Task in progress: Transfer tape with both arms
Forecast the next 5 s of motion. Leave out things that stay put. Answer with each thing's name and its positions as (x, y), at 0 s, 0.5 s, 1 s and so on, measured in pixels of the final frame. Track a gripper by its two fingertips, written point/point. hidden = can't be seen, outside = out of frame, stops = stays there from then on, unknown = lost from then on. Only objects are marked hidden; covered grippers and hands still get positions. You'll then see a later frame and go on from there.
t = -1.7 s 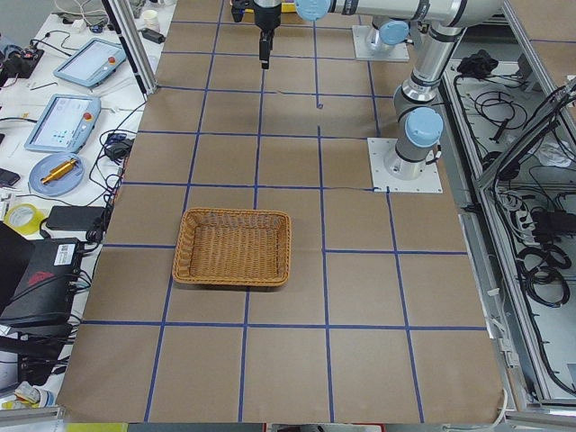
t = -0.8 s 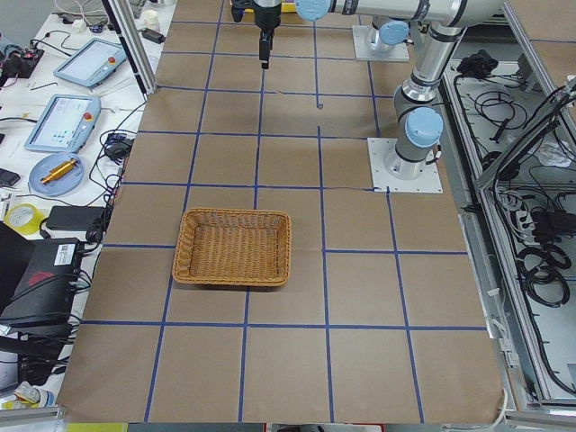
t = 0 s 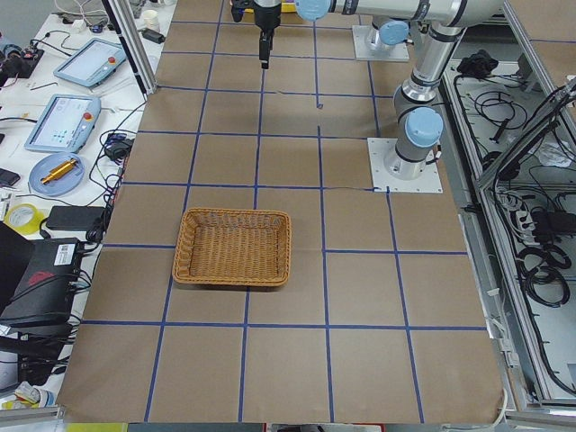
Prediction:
robot's right gripper: outside outside outside outside outside outside outside (266, 4)/outside (267, 8)/outside (269, 4)/(271, 2) outside

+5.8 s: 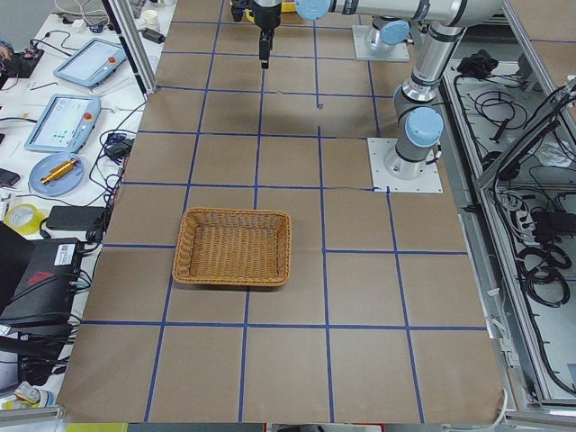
yellow tape roll: (257, 13) (257, 38) (257, 63) (257, 88) stops
robot's left gripper: (265, 70)/(268, 52) (265, 70)/(268, 53) (265, 70)/(268, 53) (265, 70)/(268, 52) (265, 70)/(268, 53) (261, 72)/(264, 55) (245, 85)/(248, 67) (229, 100)/(233, 83) (238, 93)/(243, 77) (248, 97)/(254, 82) (252, 101)/(257, 87)
robot's right gripper: (253, 23)/(256, 21) (249, 62)/(253, 59) (248, 87)/(252, 85) (247, 89)/(255, 85) (237, 53)/(251, 45) (251, 9)/outside outside outside outside stops

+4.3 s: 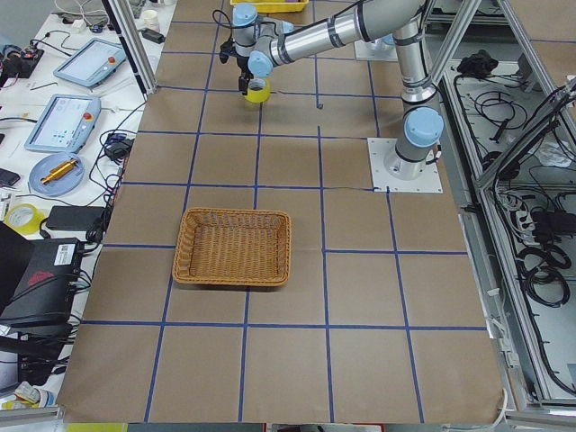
yellow tape roll: (256, 89) (256, 89) (253, 88) (249, 87) (245, 91) (235, 137) (228, 178) (227, 202) (226, 226) (226, 247) (226, 247)
robot's left gripper: (246, 96)/(251, 80) (251, 99)/(256, 85) (252, 101)/(255, 92) (249, 96)/(251, 93) (239, 98)/(240, 94) (222, 128)/(224, 123) (220, 201)/(223, 196) (222, 248)/(225, 242) (220, 254)/(223, 249) (208, 247)/(217, 231) (206, 199)/(219, 175)

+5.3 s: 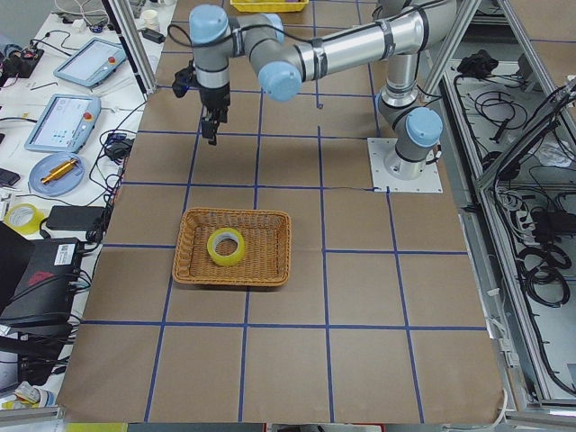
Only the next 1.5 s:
robot's left gripper: (215, 144)/(224, 123) (250, 75)/(252, 59) (267, 72)/(267, 54) (266, 67)/(267, 49)

